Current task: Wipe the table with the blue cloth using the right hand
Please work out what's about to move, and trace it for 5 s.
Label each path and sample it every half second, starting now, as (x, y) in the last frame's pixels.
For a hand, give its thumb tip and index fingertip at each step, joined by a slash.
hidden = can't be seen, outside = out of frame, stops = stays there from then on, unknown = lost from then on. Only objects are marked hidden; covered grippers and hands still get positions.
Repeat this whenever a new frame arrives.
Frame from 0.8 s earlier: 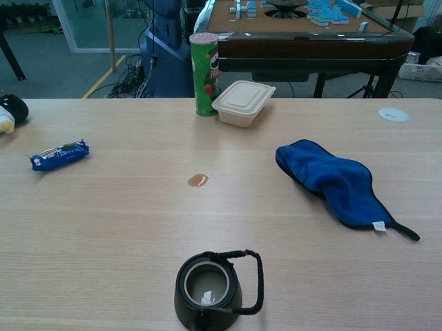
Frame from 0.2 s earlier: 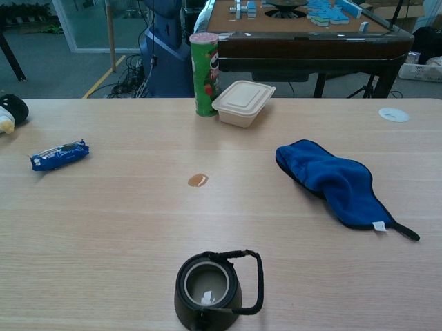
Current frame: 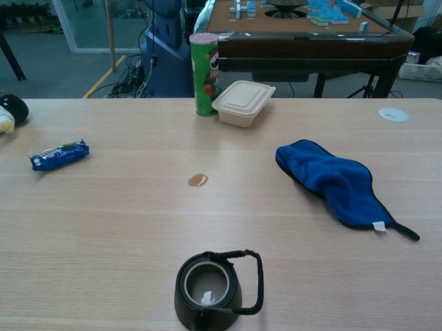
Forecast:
blue cloth: (336, 184) (336, 184) (336, 184) (336, 184) (326, 179) (280, 144) (238, 160) (211, 172) (214, 169) (213, 165) (194, 182)
right robot hand: outside (435, 179)/(392, 111) (378, 180)/(340, 126) (350, 188)/(312, 144) (323, 171)/(306, 145) (275, 131)/(264, 108) (233, 147)/(223, 126) (207, 161)/(196, 142) (210, 160)/(200, 142) (209, 155)/(199, 137) (189, 174)/(178, 155)

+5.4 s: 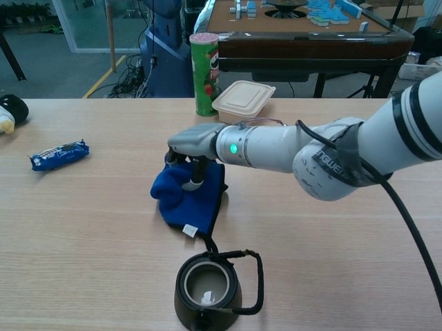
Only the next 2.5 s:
blue cloth: (189, 195) (228, 170) (262, 146) (286, 146) (305, 169) (305, 169)
right robot hand: (183, 186)/(171, 168) (223, 163)/(212, 146) (256, 138)/(246, 120) (288, 129)/(271, 100) (342, 133)/(314, 81) (418, 111)/(394, 43)

